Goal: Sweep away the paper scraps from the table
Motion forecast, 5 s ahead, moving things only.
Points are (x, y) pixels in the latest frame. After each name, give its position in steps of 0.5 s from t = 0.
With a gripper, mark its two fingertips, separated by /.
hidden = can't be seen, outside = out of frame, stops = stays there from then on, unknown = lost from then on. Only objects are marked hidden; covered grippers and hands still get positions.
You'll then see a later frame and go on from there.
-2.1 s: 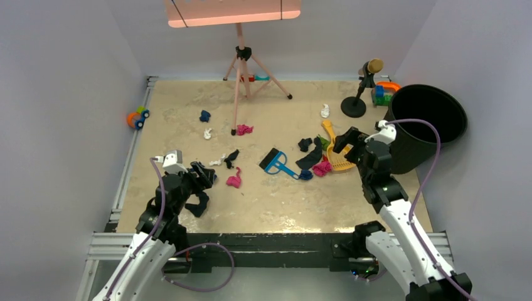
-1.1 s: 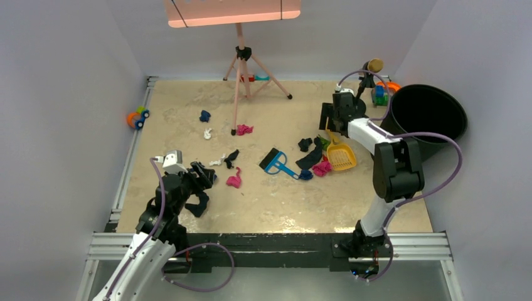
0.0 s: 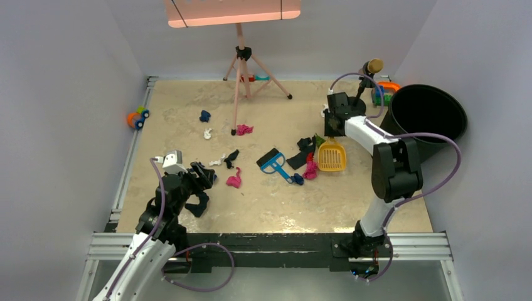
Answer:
yellow slotted scoop: (332, 150) (313, 152) (294, 154) (297, 153) stops
robot's right gripper: (328, 134)/(332, 134) (301, 136)/(304, 134) (275, 149)/(275, 145) (286, 158)/(284, 147) (275, 133)/(288, 111) (296, 128)/(307, 136) (298, 135)/(307, 153) (290, 141)/(299, 156) (294, 142)/(303, 157) (287, 145)/(296, 160) (286, 147)/(291, 159)

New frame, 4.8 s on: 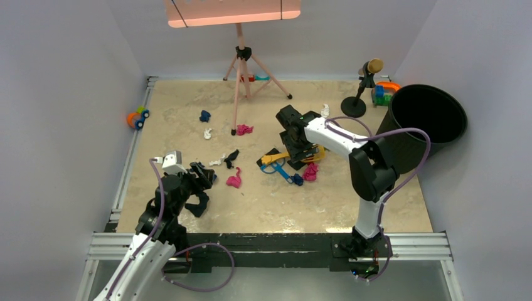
blue hand brush: (274, 164) (274, 164) (274, 164) (274, 164) (274, 164) (274, 164) (271, 164) (265, 152) (272, 127) stops
yellow slotted scoop: (299, 154) (302, 151) (312, 135) (318, 141) (323, 148) (326, 152) stops
robot's left gripper: (196, 175)/(212, 170) (196, 175)/(212, 171) (196, 175)/(212, 171) (196, 175)/(212, 171) (196, 175)/(212, 171) (195, 175)/(212, 171) (195, 175)/(212, 171) (210, 171)/(226, 167) (237, 156)/(252, 158) (249, 146)/(264, 153) (255, 141)/(267, 147)
robot's right gripper: (286, 144)/(293, 159) (288, 153)/(291, 160) (303, 137)/(306, 140) (319, 138)/(323, 138) (314, 151)/(333, 147) (273, 166)/(286, 157) (275, 172)/(284, 166) (272, 166)/(274, 165) (274, 141)/(275, 142) (268, 135)/(269, 136) (268, 139)/(269, 141)

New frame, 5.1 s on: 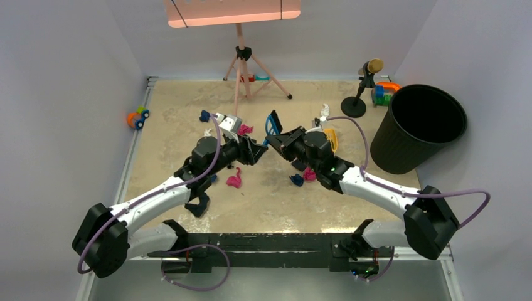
blue hand brush: (272, 129) (274, 128) (268, 133) (274, 155) (280, 160) (281, 158) (281, 155) (278, 155) (278, 154) (278, 150) (278, 150)
robot's left gripper: (256, 141)/(267, 146) (264, 143)/(265, 144) (255, 146)/(255, 146) (258, 168)/(258, 168) (263, 171)/(263, 171) (263, 167)/(265, 168) (264, 156)/(267, 161) (266, 154)/(268, 156) (265, 153)/(265, 153) stops
robot's right gripper: (268, 139)/(268, 140) (268, 136)/(270, 140) (285, 129)/(298, 135) (284, 143)/(294, 134) (284, 159)/(286, 148) (285, 155)/(285, 155) (285, 153)/(285, 153) (283, 154)/(283, 154) (282, 152)/(282, 152) stops

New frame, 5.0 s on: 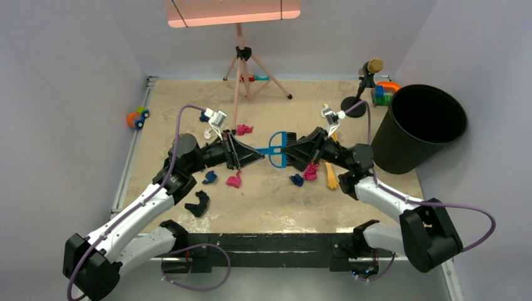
blue hand brush: (278, 150) (276, 151) (266, 154) (243, 157) (222, 157) (203, 158) (196, 156) (194, 156) (194, 156) (212, 149) (230, 142)
yellow slotted scoop: (326, 152) (326, 152) (326, 152) (326, 152) (326, 152) (327, 150) (321, 140) (265, 148) (256, 165) stops
robot's left gripper: (262, 153)/(264, 154) (263, 153)/(263, 153) (255, 156)/(255, 156) (233, 162)/(234, 162) (210, 157)/(211, 157) (196, 161)/(197, 161) (191, 161)/(191, 161) (188, 162)/(188, 162) (189, 162)/(189, 162) (194, 162)/(195, 162) (226, 139)/(227, 139)
robot's right gripper: (282, 148)/(282, 148) (280, 149)/(280, 149) (291, 145)/(303, 139) (317, 156)/(337, 159) (323, 161)/(339, 162) (324, 164)/(327, 164) (316, 151)/(320, 150) (267, 162)/(271, 160) (258, 178)/(274, 171) (258, 178)/(273, 171) (258, 174)/(273, 166)

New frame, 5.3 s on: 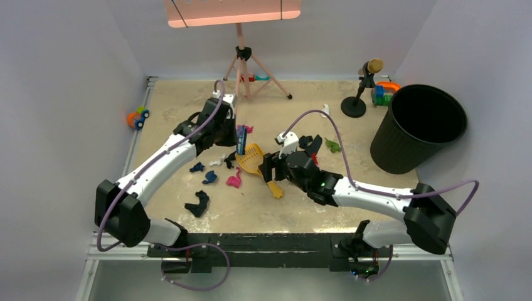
blue hand brush: (239, 138) (243, 138) (246, 139) (246, 141) (247, 141) (246, 140) (245, 140) (221, 117) (209, 116) (213, 129) (226, 143)
yellow slotted scoop: (256, 165) (253, 163) (250, 160) (250, 160) (251, 162) (254, 162) (257, 161) (272, 149) (287, 138) (294, 133) (297, 133)
blue paper scrap: hidden hidden (205, 116) (205, 116) (205, 116) (205, 116) (205, 116) (205, 116) (207, 120) (210, 128) (224, 149)
white paper scrap: hidden hidden hidden hidden hidden hidden hidden (208, 134) (209, 136) (212, 142) (222, 162)
robot's left gripper: (235, 139)/(236, 139) (240, 137)/(241, 137) (243, 140)/(244, 140) (244, 141)/(245, 141) (243, 142)/(244, 142) (243, 143)/(244, 143) (242, 141)/(243, 141) (211, 112)/(211, 112) (197, 99)/(197, 100) (214, 117)/(215, 118) (232, 145)/(232, 145)
robot's right gripper: (259, 166)/(275, 159) (262, 172)/(277, 163) (254, 169)/(270, 160) (241, 176)/(257, 167) (245, 178)/(261, 172) (256, 179)/(262, 177) (260, 178)/(266, 176) (272, 164)/(278, 163) (292, 153)/(299, 152) (297, 148)/(304, 148) (298, 151)/(304, 150)

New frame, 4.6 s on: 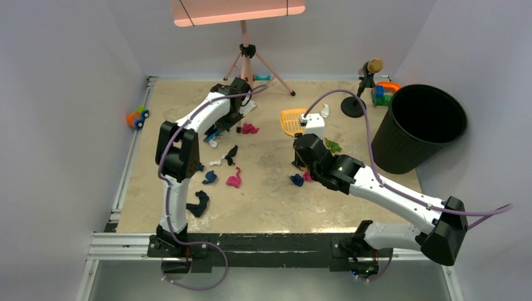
blue hand brush: (214, 132) (230, 146) (188, 161) (189, 190) (210, 182) (221, 165) (204, 164) (241, 160) (232, 153) (241, 139) (248, 123)
blue paper scrap: (211, 131) (228, 156) (229, 156) (229, 156) (229, 156) (229, 156) (233, 156) (249, 156) (249, 156) (259, 157) (271, 158)
white paper scrap: (213, 143) (225, 169) (225, 170) (225, 170) (225, 170) (225, 170) (234, 169) (266, 168) (268, 167) (270, 168) (274, 169)
white paper scrap: (217, 161) (219, 172) (219, 172) (219, 172) (219, 172) (219, 172) (230, 173) (265, 178) (268, 179) stops
small black paper scrap: (231, 155) (238, 161) (238, 161) (238, 161) (238, 161) (238, 161) (243, 160) (261, 153) (267, 150) stops
pink paper scrap with tail: (234, 179) (234, 182) (234, 182) (234, 182) (250, 176) (270, 169) (272, 169) (278, 168) (282, 167) stops
curved black paper scrap: (198, 205) (198, 205) (198, 205) (199, 205) (235, 196) (274, 186) (274, 186) (277, 187) stops
blue paper scrap: (210, 177) (210, 177) (210, 177) (210, 177) (210, 177) (210, 177) (220, 179) (256, 185) stops
blue paper scrap: (197, 167) (197, 167) (197, 167) hidden hidden (197, 167) (210, 168) (254, 171) (255, 168) (260, 171) (266, 175)
robot's left gripper: (220, 130)/(220, 131) (229, 142)/(230, 142) (189, 155)/(190, 155) (185, 188)/(186, 188) (225, 184)/(226, 184) (211, 158)/(212, 158) (204, 161)/(205, 161) (240, 155)/(241, 155) (230, 146)/(231, 147) (259, 146)/(260, 146) (249, 117)/(249, 117)

